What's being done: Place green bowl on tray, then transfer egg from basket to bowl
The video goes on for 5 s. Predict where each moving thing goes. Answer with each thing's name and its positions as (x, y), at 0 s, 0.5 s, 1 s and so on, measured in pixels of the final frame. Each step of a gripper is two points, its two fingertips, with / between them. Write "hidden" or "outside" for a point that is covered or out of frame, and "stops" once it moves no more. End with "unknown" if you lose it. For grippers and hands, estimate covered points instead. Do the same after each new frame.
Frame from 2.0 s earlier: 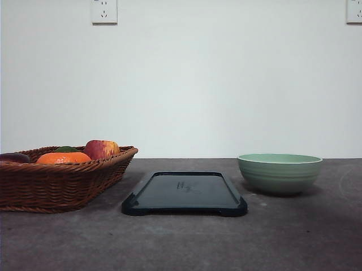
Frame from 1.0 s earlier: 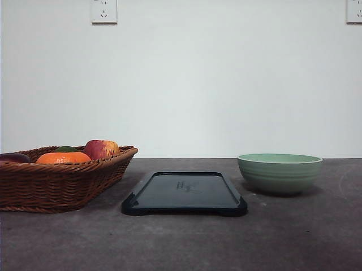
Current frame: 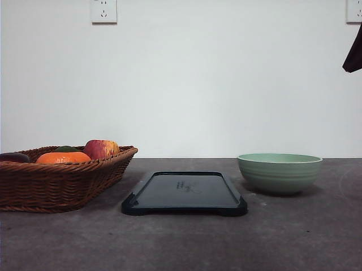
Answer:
green bowl: (280, 174) (280, 174) (280, 174) (280, 174) (280, 174) (280, 174) (284, 172) (251, 166) (216, 160) (187, 157) (184, 167)
robot's left gripper: outside (2, 40)/(22, 29) (5, 38)/(25, 27) (5, 38)/(25, 27) (5, 37)/(25, 27) (5, 37)/(25, 27) (5, 37)/(25, 27) (5, 38)/(25, 27) (4, 39)/(24, 28) (3, 39)/(23, 29) (1, 41)/(21, 30)
robot's right gripper: (341, 70)/(342, 71) (332, 74)/(356, 84) (337, 69)/(360, 76) (306, 104)/(327, 108) (312, 142)/(332, 144) (308, 165)/(320, 166) (315, 165)/(315, 165) (269, 114)/(269, 114) (226, 129)/(226, 129) (215, 155)/(215, 155) (207, 163)/(221, 166)

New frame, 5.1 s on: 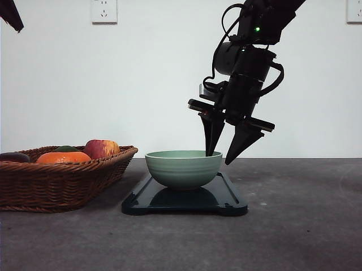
robot's left gripper: (0, 42)/(21, 30) outside/(20, 31) outside/(20, 31) outside/(20, 31) (15, 100)/(40, 90) (55, 118)/(78, 113) (63, 147)/(86, 145) (62, 174)/(84, 172) (61, 178)/(83, 176) (67, 177)/(78, 177) (63, 177)/(74, 177)
robot's right gripper: (207, 162)/(221, 166) (205, 94)/(219, 98) (239, 89)/(254, 94) (306, 76)/(324, 81) (303, 72)/(321, 77) (299, 67)/(316, 72) (298, 66)/(315, 71) (294, 60)/(311, 65) stops

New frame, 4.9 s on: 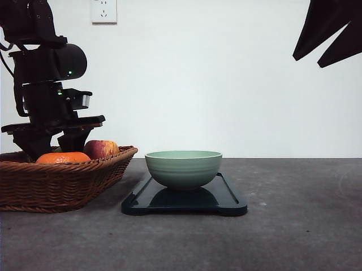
brown egg: hidden hidden (101, 66) (139, 96) (178, 126) (183, 150) (183, 155) hidden hidden hidden hidden
robot's left gripper: (64, 179)/(75, 178) (62, 133)/(73, 131) (108, 70)/(117, 66) (162, 61)/(171, 56) (182, 124)/(192, 121) (188, 153)/(198, 152) (186, 168)/(197, 166) (182, 169)/(202, 166) (179, 135)/(199, 129) (129, 77)/(151, 67) (66, 82)/(90, 70)
robot's right gripper: (293, 60)/(311, 66) (295, 62)/(312, 67) (295, 62)/(312, 67) (295, 62)/(312, 67) (295, 62)/(313, 68) (299, 68)/(317, 73) stops

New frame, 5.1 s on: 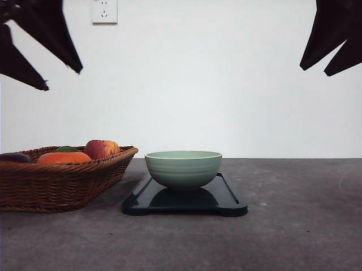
robot's left gripper: (56, 85)/(80, 72) (43, 91)/(69, 76) (56, 84)/(56, 84) (52, 81)/(52, 81) outside outside outside stops
robot's right gripper: (300, 69)/(317, 75) (294, 68)/(310, 74) (296, 67)/(297, 68) (294, 66)/(295, 66) (294, 66)/(295, 66) (294, 66)/(295, 66) (294, 66)/(295, 66) (294, 66)/(295, 66) (337, 75)/(338, 75) outside outside

